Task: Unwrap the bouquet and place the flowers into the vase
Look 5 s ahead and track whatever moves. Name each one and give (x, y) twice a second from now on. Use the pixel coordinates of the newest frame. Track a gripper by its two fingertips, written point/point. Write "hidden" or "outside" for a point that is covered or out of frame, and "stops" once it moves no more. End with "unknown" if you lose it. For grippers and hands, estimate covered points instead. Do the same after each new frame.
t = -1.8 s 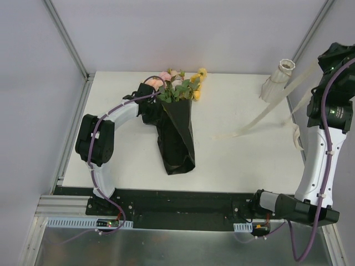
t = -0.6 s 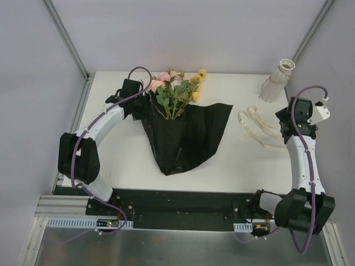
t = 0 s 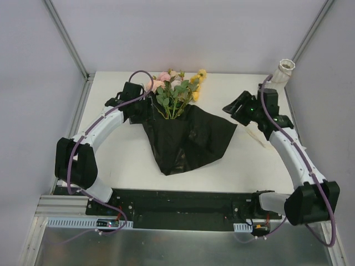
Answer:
black wrapping paper: (185, 136) (185, 136) (186, 134) (185, 134) (180, 134) (175, 134) (170, 135) (166, 136) (167, 143) (167, 150) (167, 152)
robot's left gripper: (142, 121)/(155, 119) (146, 128)/(151, 127) (149, 119)/(150, 119) (133, 107)/(151, 104) (122, 114)/(141, 112) (131, 124)/(142, 121) (145, 119)/(147, 118) (136, 129)/(137, 128) (129, 137)/(129, 136) (127, 140)/(128, 139) (127, 123)/(131, 121)
robot's right gripper: (225, 109)/(232, 115) (204, 118)/(210, 123) (201, 117)/(206, 122) (193, 125)/(196, 128) (167, 119)/(170, 121) (140, 123)/(144, 126) (178, 103)/(181, 105) (180, 127)/(182, 129) (180, 163)/(183, 164) (194, 167)/(197, 167) (197, 150)/(202, 151)

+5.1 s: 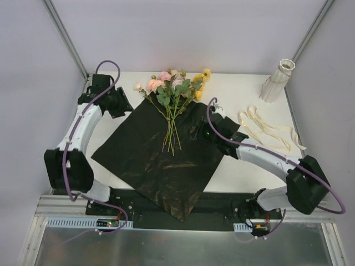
small cream rose: (155, 105) (155, 105) (155, 105) (155, 105) (155, 105) (151, 88) (175, 53) (219, 22) (267, 14) (285, 13) (303, 12)
robot's left gripper: (125, 113)/(133, 109) (118, 130)/(136, 124) (113, 126)/(131, 120) (112, 127)/(130, 121) (112, 127)/(130, 121) (112, 127)/(130, 121) (112, 126)/(129, 121) (113, 127)/(131, 121) (119, 129)/(136, 123) stops
robot's right gripper: (192, 135)/(196, 136) (175, 113)/(180, 114) (165, 113)/(169, 112) (161, 115)/(166, 113) (164, 116)/(164, 116) (160, 106)/(160, 106) (169, 66)/(169, 66) (224, 35)/(224, 35) (279, 14)/(279, 14) (307, 15)/(307, 15) (307, 20)/(307, 20)

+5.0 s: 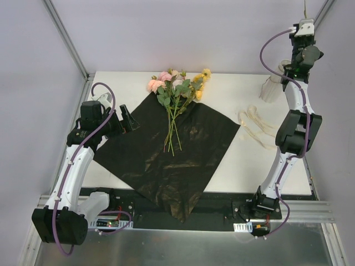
small cream rose: (305, 12) (295, 30) (285, 38) (281, 38) stops
pale pink rose stem: (177, 95) (177, 95) (177, 95) (177, 95) (177, 95) (177, 95) (177, 95) (177, 95) (177, 95) (178, 93) (180, 85)
robot's right gripper: (307, 20)/(307, 20) (300, 40)/(305, 40) (304, 42)/(315, 44) (267, 53)/(273, 57) (211, 101)/(215, 105) (181, 115)/(186, 118) (175, 112)/(179, 114) (175, 111)/(178, 112) (176, 111)/(178, 112) (176, 111)/(177, 112) (178, 107)/(179, 108)

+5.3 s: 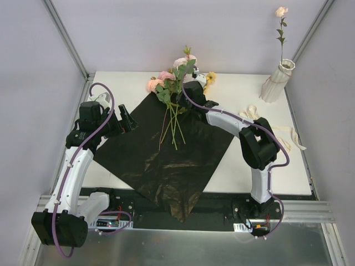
pale pink rose stem: (182, 80) (189, 57) (203, 37) (253, 25) (303, 14) (314, 12) (312, 14) (303, 26) (294, 37) (290, 36) (291, 36)
robot's right gripper: (178, 97)/(179, 98) (177, 92)/(178, 92) (198, 60)/(199, 60) (265, 35)/(266, 35) (307, 20)/(309, 20) (312, 25)/(313, 25) (309, 22)/(311, 22) (309, 22)/(310, 22) (288, 54)/(292, 55) (287, 53)/(296, 57) (242, 84)/(247, 88)

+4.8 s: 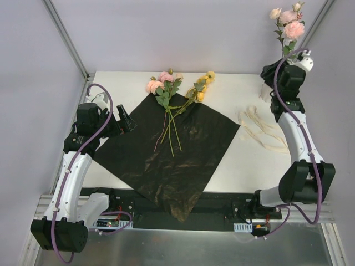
peach rose stem: (163, 101) (163, 101) (163, 101) (163, 101) (163, 101) (163, 101) (161, 95) (164, 78) (198, 32) (276, 14) (320, 6)
robot's right gripper: (265, 67)/(271, 72) (197, 112)/(202, 114) (173, 113)/(178, 113) (171, 113)/(175, 113) (170, 115)/(174, 115) (171, 116)/(171, 116) (168, 110)/(168, 110) (171, 101)/(171, 101) (204, 61)/(204, 61) (272, 35)/(272, 35) (319, 19)/(320, 19)

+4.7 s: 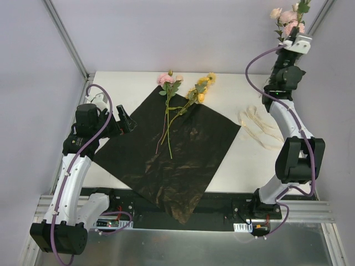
peach rose stem: (301, 8) (327, 5) (321, 7) (316, 7) (305, 13) (297, 34) (286, 46) stops
robot's right gripper: (297, 27)/(297, 27) (321, 18)/(322, 19) (314, 24)/(314, 24) (309, 26)/(309, 26) (299, 37)/(302, 37) (293, 52)/(304, 55) (281, 57)/(291, 62) (226, 93)/(231, 98) (183, 106)/(187, 109) (167, 108)/(171, 109) (165, 111)/(169, 112)

